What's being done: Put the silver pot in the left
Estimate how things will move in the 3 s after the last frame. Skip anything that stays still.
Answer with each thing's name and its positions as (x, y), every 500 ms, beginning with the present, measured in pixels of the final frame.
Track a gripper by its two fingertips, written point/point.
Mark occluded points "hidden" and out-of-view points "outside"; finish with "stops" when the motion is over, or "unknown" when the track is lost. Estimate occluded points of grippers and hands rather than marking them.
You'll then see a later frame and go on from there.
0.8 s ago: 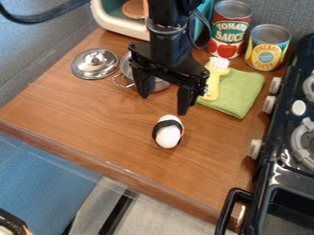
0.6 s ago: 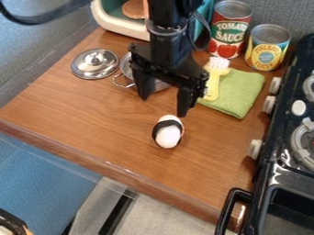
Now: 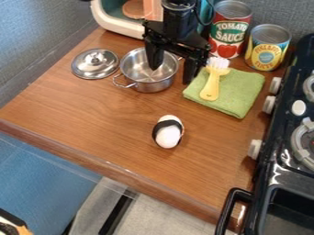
silver pot: (149, 70) (148, 68) (145, 62) (143, 55) (93, 71) (58, 87) (50, 95)
black robot gripper: (154, 69)/(186, 84) (156, 72)/(183, 83) (161, 69)/(178, 76) (166, 67)/(173, 70) (119, 79)/(125, 82) (85, 94)/(91, 97) (75, 100)/(86, 104)

